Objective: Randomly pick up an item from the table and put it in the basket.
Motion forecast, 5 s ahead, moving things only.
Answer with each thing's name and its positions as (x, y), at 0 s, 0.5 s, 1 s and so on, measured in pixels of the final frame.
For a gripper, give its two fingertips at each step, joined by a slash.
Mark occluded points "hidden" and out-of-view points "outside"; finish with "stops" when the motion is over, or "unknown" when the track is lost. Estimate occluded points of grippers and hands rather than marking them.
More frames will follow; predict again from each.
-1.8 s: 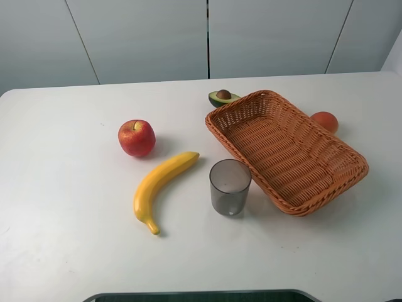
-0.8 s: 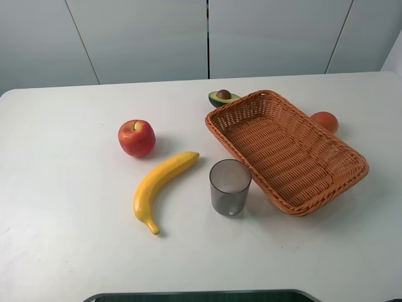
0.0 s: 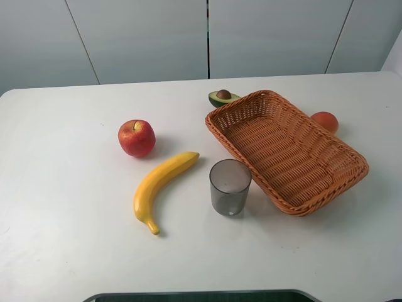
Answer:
black robot gripper: outside outside outside outside (236, 126)/(289, 116) (212, 137)/(266, 128) (166, 159)/(222, 151) (152, 164)/(206, 162) (149, 166)/(200, 168) (147, 168)/(197, 170) (145, 170)/(194, 173)

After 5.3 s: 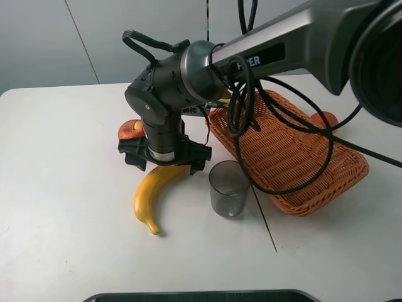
yellow banana: (158, 185) (166, 187) (171, 188) (163, 180) (149, 167) (152, 141) (203, 102) (268, 99) (282, 126) (286, 137) (284, 148)
black robot gripper: (143, 171)/(192, 175) (149, 180)/(182, 182) (154, 182)/(175, 182) (145, 173)/(167, 174) (129, 157)/(154, 159) (127, 131)/(154, 131) (168, 98)/(195, 92) (235, 106)/(255, 95) (260, 135)/(277, 124) (267, 148)/(283, 136) (265, 153)/(297, 132)

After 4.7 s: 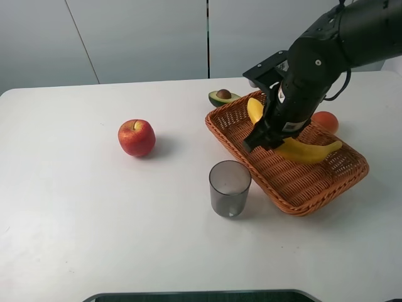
yellow banana: (286, 139) (283, 155) stops
black robot gripper: (266, 150)/(283, 137) (265, 156)/(307, 128) (275, 128)/(323, 103) outside outside outside outside outside outside outside outside

